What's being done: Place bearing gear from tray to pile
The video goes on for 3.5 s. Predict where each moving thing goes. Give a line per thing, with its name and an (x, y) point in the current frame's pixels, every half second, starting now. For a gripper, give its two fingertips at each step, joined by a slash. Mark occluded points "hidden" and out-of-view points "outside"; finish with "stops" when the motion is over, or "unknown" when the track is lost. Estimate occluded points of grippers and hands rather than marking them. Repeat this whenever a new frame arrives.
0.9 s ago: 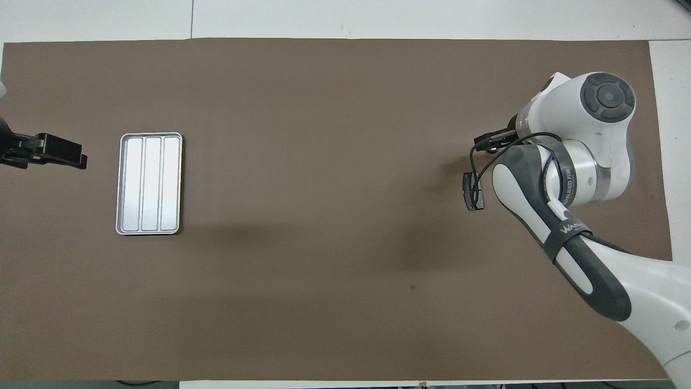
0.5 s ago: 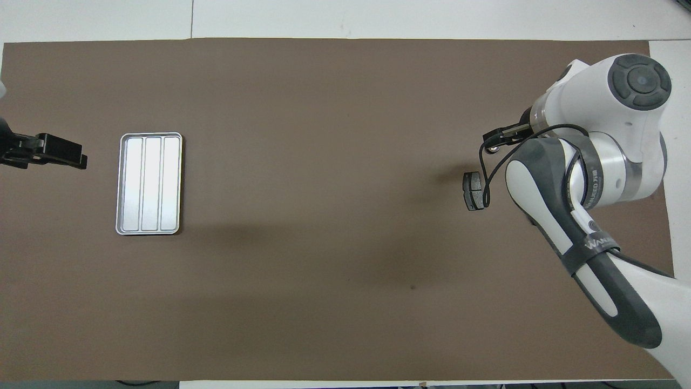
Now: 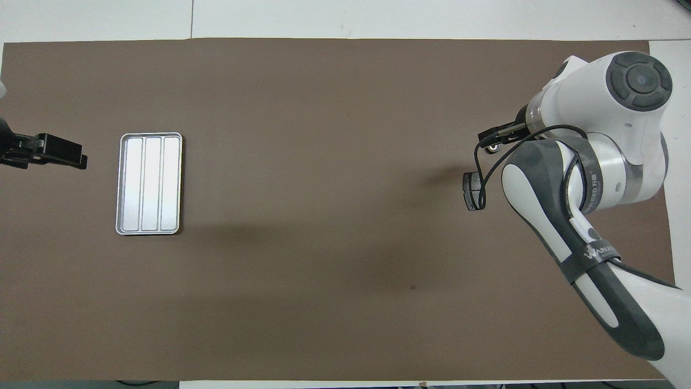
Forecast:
robot's right gripper: (529, 131)/(487, 141) (539, 130)/(497, 139) (544, 130)/(501, 139) (574, 144)/(525, 153) (609, 170)/(553, 180) (620, 198)/(562, 208) (615, 192)/(559, 201) (614, 186)/(557, 196)

